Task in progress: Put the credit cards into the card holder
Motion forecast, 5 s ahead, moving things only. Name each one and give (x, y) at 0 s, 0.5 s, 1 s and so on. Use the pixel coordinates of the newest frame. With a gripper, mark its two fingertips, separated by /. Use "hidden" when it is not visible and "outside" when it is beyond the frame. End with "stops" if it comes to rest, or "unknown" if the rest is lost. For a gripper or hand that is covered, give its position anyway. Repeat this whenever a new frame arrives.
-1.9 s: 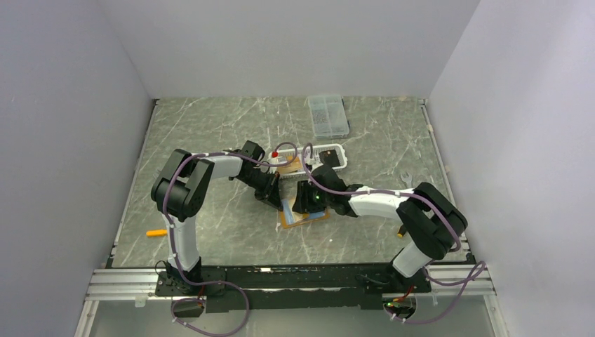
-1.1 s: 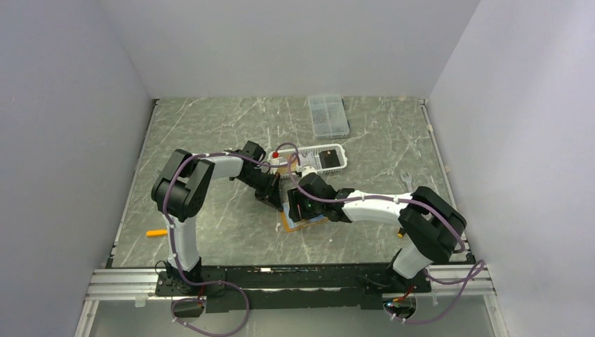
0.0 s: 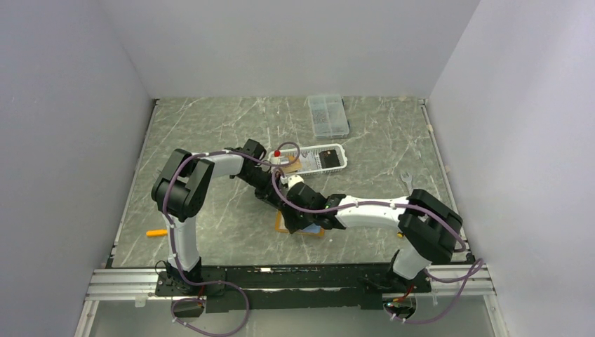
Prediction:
robot's left gripper: (282, 208)/(282, 208) (284, 187)/(286, 189) (300, 148)/(303, 149) (295, 157)/(298, 157) (287, 153)/(291, 153) (287, 156)/(291, 155) (286, 157)/(290, 157) (286, 161)/(289, 160) (285, 162)/(289, 161) (283, 164)/(287, 164) (281, 166)/(285, 166)
robot's right gripper: (286, 224)/(299, 218) (314, 188)/(330, 187) (321, 148)/(335, 149) (315, 157)/(331, 154) (322, 161)/(339, 157) (325, 159)/(331, 158) (330, 159)/(330, 159) (332, 158)/(333, 158) (328, 156)/(339, 154) (326, 162)/(342, 158) (329, 159)/(336, 158)

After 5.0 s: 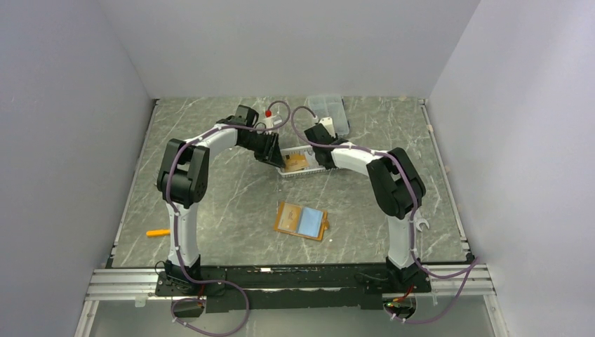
white plastic basket: (314, 159) (314, 161) (314, 167) (313, 177) stops
robot's left gripper: (281, 166)/(285, 166) (280, 166)/(284, 166) (266, 163)/(269, 164) (266, 151)/(272, 154) (281, 161)/(285, 163) (285, 162)/(289, 165) (285, 162)/(289, 165) (284, 164)/(288, 166) stops
robot's right gripper: (328, 159)/(336, 158) (333, 162)/(334, 162) (327, 174)/(328, 174) (320, 186)/(330, 186) (326, 181)/(344, 182) (327, 189)/(346, 190) (328, 187)/(343, 188) (328, 185)/(340, 186) (333, 184)/(333, 184) (323, 184)/(344, 186) (329, 184)/(342, 186)

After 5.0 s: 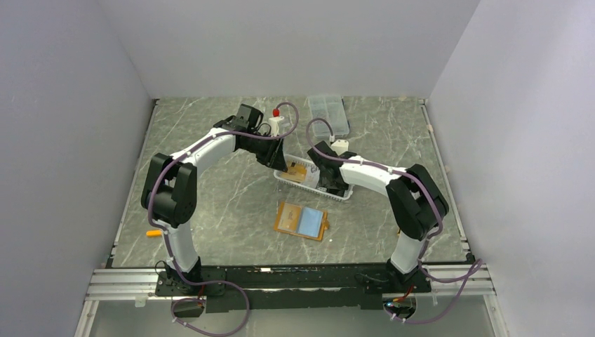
robot's right gripper: (329, 184)/(342, 186) (335, 182)/(340, 183) (339, 182)/(344, 183) (342, 183)/(351, 184) (347, 184)/(353, 186) (350, 182)/(352, 183) (350, 185)/(355, 186) (352, 185)/(358, 187) (354, 184)/(359, 186) (350, 182)/(361, 185) (349, 187)/(359, 190)

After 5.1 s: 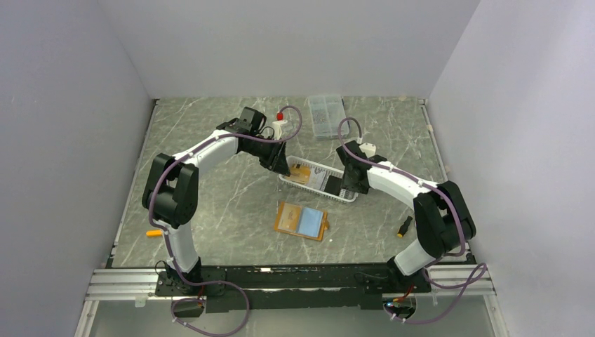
robot's left gripper: (288, 173)/(290, 174) (288, 173)/(290, 174) (288, 173)/(290, 174) (298, 173)/(302, 175) (331, 188)/(334, 188) (338, 185)/(342, 185) (348, 193)/(348, 192) (338, 189)/(340, 188) (336, 189)/(338, 189) stops
robot's right gripper: (349, 187)/(359, 190) (355, 183)/(363, 185) (360, 186)/(364, 187) (361, 189)/(365, 190) (359, 187)/(362, 188) (356, 185)/(360, 186) (354, 191)/(357, 192) (354, 190)/(359, 192) (350, 180)/(361, 184) (347, 183)/(357, 187) (348, 186)/(357, 191)

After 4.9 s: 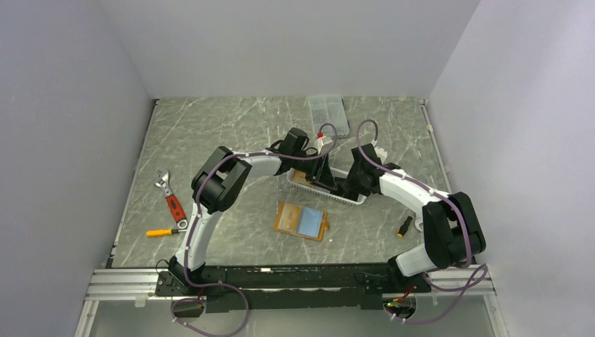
robot's left gripper: (333, 189)/(337, 189) (328, 186)/(333, 185) (326, 184)/(330, 184) (319, 184)/(324, 185) (318, 184)/(323, 185) (318, 184)/(323, 185) (318, 184)/(323, 185) (317, 186)/(321, 187) stops
robot's right gripper: (348, 185)/(357, 190) (343, 181)/(351, 186) (339, 179)/(345, 183) (338, 182)/(342, 185) (336, 183)/(339, 186) (333, 179)/(336, 181) (337, 181)/(352, 185) (345, 188)/(353, 190) (354, 185)/(355, 185) (356, 189)/(366, 191) (349, 190)/(361, 192)

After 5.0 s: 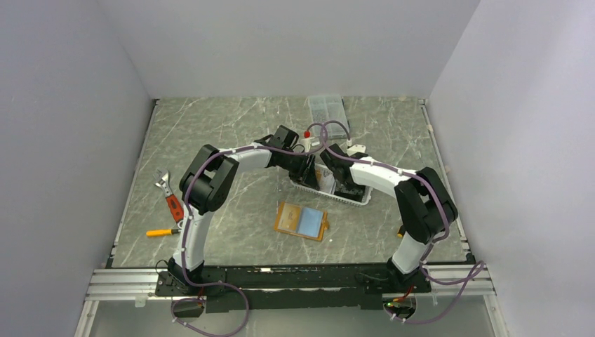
robot's left gripper: (314, 188)/(318, 188) (313, 187)/(318, 188) (312, 186)/(316, 187) (312, 186)/(316, 187) (312, 186)/(317, 186) (312, 185)/(316, 186) (306, 179)/(310, 180) (306, 177)/(310, 179) (305, 174)/(310, 175) (296, 171)/(302, 172) (293, 170)/(298, 172)
robot's right gripper: (349, 190)/(361, 192) (352, 189)/(357, 190) (358, 187)/(361, 188) (364, 187)/(366, 187) (366, 187)/(368, 187) (368, 188)/(370, 188) (367, 188)/(372, 189) (368, 191)/(376, 193) (377, 194)/(385, 196) stops

